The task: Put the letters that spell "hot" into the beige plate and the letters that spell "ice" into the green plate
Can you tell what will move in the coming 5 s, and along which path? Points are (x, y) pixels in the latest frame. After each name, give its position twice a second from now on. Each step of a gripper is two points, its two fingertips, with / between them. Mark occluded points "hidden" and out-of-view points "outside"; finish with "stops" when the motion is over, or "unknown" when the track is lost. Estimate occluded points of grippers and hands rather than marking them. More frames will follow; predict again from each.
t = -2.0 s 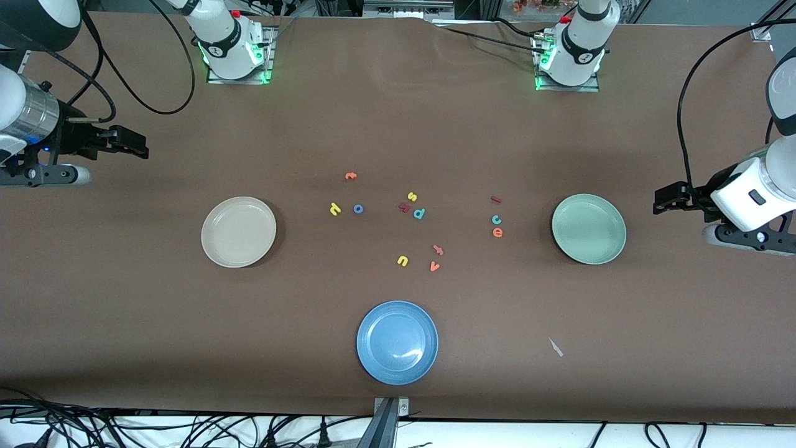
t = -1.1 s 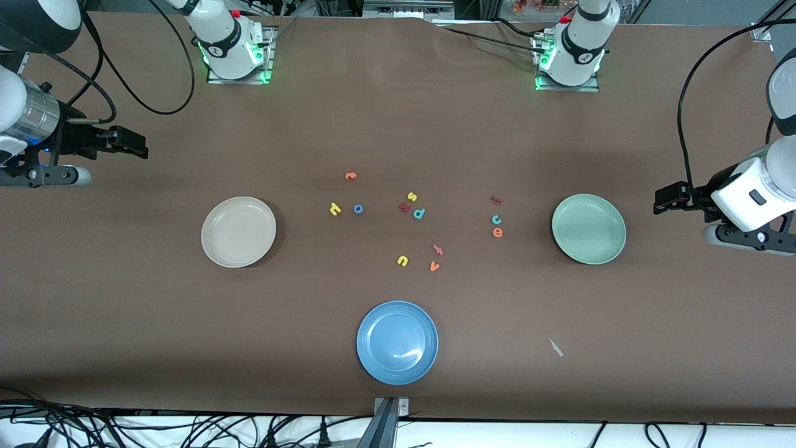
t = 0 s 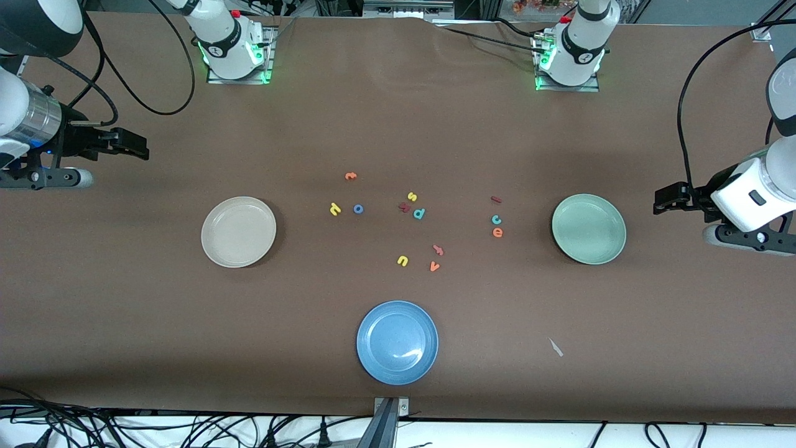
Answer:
teal letter c: (495, 219) (495, 219) (495, 219) (495, 219) (495, 219) hidden hidden hidden hidden hidden (545, 234)
robot's left gripper: (655, 209)/(703, 217) (631, 210)/(678, 216) (572, 207)/(615, 207) (517, 227)/(552, 217) (491, 233)/(520, 222) (482, 230)/(508, 221) (481, 223)/(505, 214) (484, 219)/(501, 214) (490, 218)/(495, 216) (508, 218)/(510, 218) (546, 212)/(547, 212)
robot's right gripper: (100, 156)/(146, 155) (103, 159)/(149, 158) (109, 165)/(154, 164) (128, 179)/(172, 176) (166, 190)/(208, 189) (219, 195)/(258, 194) (258, 197)/(295, 199) (289, 197)/(325, 199) (297, 201)/(330, 206) stops

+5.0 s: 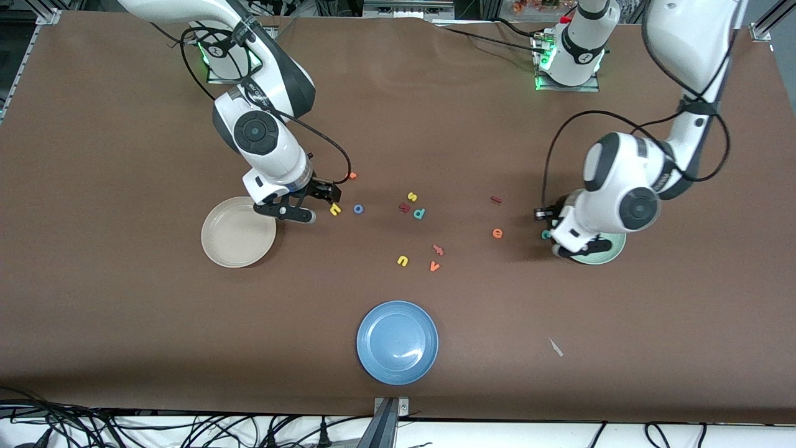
robot's left gripper: (545, 212)/(546, 212) (580, 216)/(583, 216) (569, 218)/(579, 218) (534, 229)/(563, 225) (497, 244)/(523, 234) (490, 246)/(514, 234) (484, 241)/(506, 231) (486, 240)/(500, 233) (492, 237)/(499, 233) (532, 228)/(541, 225) (588, 223)/(597, 222)
robot's right gripper: (297, 195)/(331, 201) (286, 213)/(319, 220) (294, 223)/(326, 229) (295, 223)/(327, 229) (288, 224)/(320, 232) (298, 219)/(328, 230) (329, 209)/(359, 218) (321, 213)/(349, 224) (324, 208)/(351, 218) (330, 209)/(347, 215) (331, 212)/(341, 215)

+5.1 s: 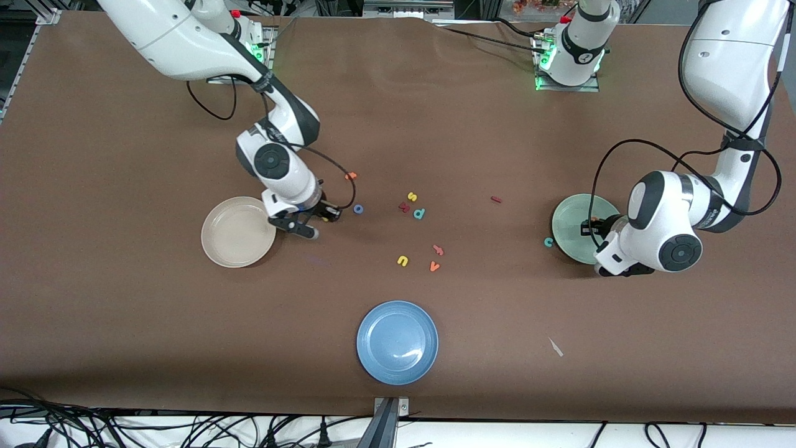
robot's left gripper: (587, 223)/(598, 222) (563, 231)/(596, 231) (535, 242)/(563, 258) (537, 234)/(558, 251) (541, 231)/(559, 246) (539, 233)/(552, 244) (540, 233)/(552, 244) (540, 235)/(554, 246) (541, 236)/(555, 248) stops
robot's right gripper: (322, 215)/(332, 218) (266, 208)/(278, 211) (234, 215)/(249, 217) (237, 212)/(266, 219) (299, 205)/(327, 218) (337, 208)/(362, 222) (342, 207)/(367, 221) (348, 203)/(370, 217) (353, 205)/(369, 214) (356, 210)/(363, 214) (309, 215)/(318, 219)

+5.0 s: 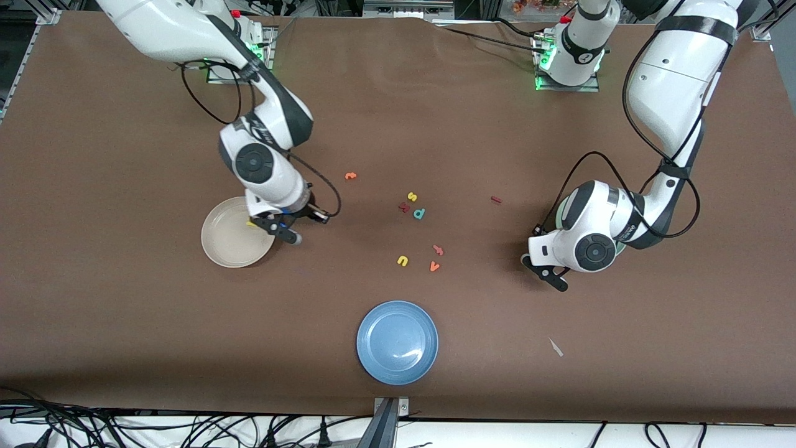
blue letter o: hidden hidden (237, 240) (229, 254) stops
robot's left gripper: (544, 239)/(550, 244) (583, 225)/(590, 229) (592, 210)/(599, 214) (575, 218)/(605, 224) (522, 231)/(553, 220) (488, 222)/(512, 209) (491, 206)/(511, 192) (487, 206)/(504, 194) (492, 203)/(498, 199) (496, 205)/(498, 204) (563, 201)/(565, 200)
robot's right gripper: (311, 215)/(319, 219) (253, 213)/(262, 215) (234, 212)/(254, 217) (285, 199)/(305, 206) (327, 187)/(345, 199) (333, 186)/(347, 201) (344, 181)/(357, 197) (341, 177)/(353, 193) (346, 173)/(358, 189) (347, 173)/(357, 188) (351, 178)/(355, 184)

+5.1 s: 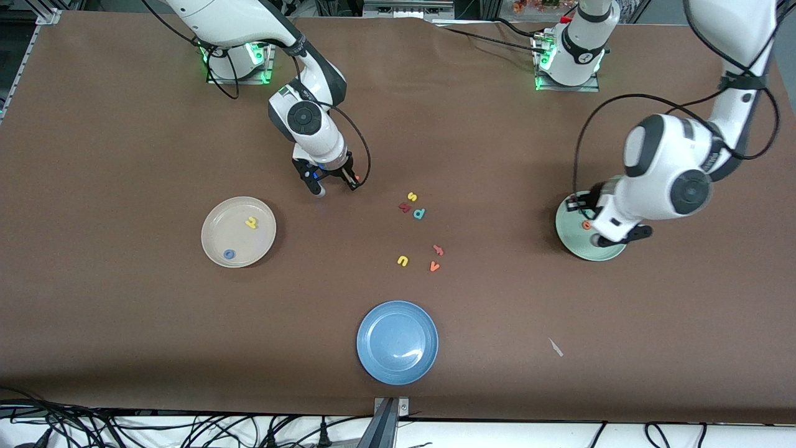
orange letter t: (354, 178) (325, 186) (307, 190) hidden (244, 213) stops
robot's left gripper: (572, 202)/(574, 202) (602, 213)/(604, 213) (614, 218)/(640, 217) (637, 224)/(681, 222) (637, 230)/(685, 229) (647, 226)/(696, 230) (648, 223)/(696, 227) (647, 219)/(695, 222) stops
robot's right gripper: (351, 179)/(354, 183) (336, 184)/(340, 188) (277, 193)/(281, 197) (244, 196)/(250, 200) (236, 191)/(255, 205) (216, 197)/(241, 216) (171, 199)/(201, 220) (117, 190)/(155, 203) (83, 180)/(124, 190) (83, 181)/(124, 190) unknown

